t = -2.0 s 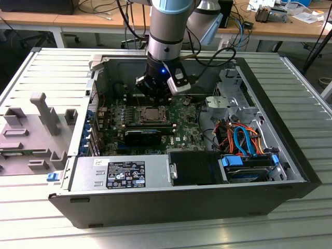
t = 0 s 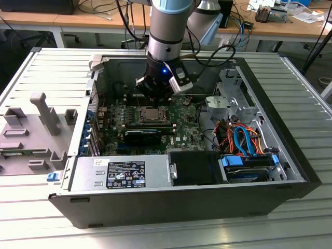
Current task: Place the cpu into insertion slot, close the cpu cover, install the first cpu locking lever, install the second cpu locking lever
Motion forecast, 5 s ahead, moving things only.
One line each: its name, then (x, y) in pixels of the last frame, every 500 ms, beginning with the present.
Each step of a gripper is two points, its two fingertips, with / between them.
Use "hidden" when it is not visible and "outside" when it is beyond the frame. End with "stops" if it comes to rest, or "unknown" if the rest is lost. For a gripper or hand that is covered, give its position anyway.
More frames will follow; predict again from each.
gripper: (155, 106)/(155, 106) (155, 106)/(154, 106) (150, 105)/(150, 105) (145, 106)/(145, 106) (141, 106)/(141, 106) (141, 99)/(140, 99) (140, 97)/(140, 97) (135, 97)/(135, 97) (131, 97)/(130, 97) (131, 94)/(130, 94) (131, 93)/(130, 93)

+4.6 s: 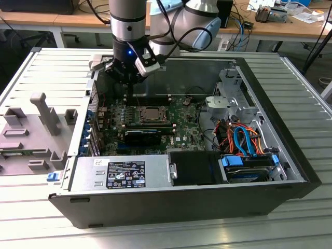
metal CPU locking lever: (137, 100) (139, 100) (141, 100) (143, 100) (145, 100) (145, 100) (146, 100) (147, 101) (149, 102) stops
gripper: (131, 93)/(130, 94) (131, 93)/(130, 93) (132, 91)/(132, 91) (137, 92)/(136, 92) (141, 93)/(141, 93) (141, 93)/(141, 93) (145, 95)/(144, 96) (148, 97)/(148, 97) (151, 99)/(151, 99) (151, 100)/(151, 100) (151, 102)/(151, 102)

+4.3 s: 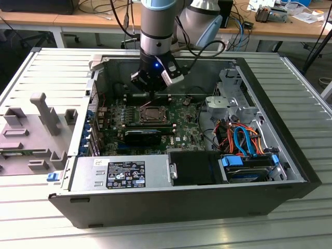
gripper: (151, 100)/(151, 100) (151, 101)/(151, 101) (153, 103)/(153, 103) (155, 104)/(155, 104) (155, 105)/(155, 105) (157, 105)/(156, 105) (157, 105)/(157, 105) (157, 106)/(157, 106) stops

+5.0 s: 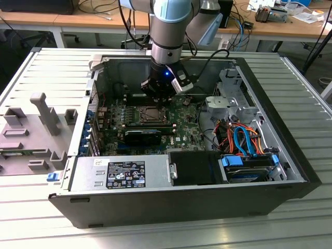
gripper: (159, 108)/(159, 108) (160, 107)/(160, 107) (160, 105)/(160, 105) (158, 104)/(158, 105) (154, 105)/(154, 105) (150, 104)/(150, 104) (148, 103)/(148, 103) (148, 103)/(148, 103) (149, 103)/(149, 103) (155, 104)/(155, 104) (157, 105)/(157, 105)

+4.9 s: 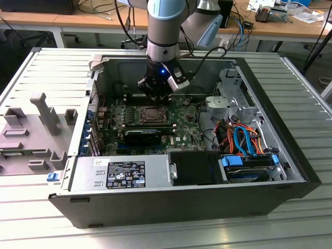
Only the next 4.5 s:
gripper: (157, 105)/(157, 105) (157, 106)/(157, 106) (157, 107)/(157, 107) (158, 107)/(158, 107) (159, 107)/(159, 107) (159, 107)/(159, 107) (159, 105)/(159, 105) (159, 105)/(159, 105) (159, 108)/(159, 108) (160, 112)/(160, 112)

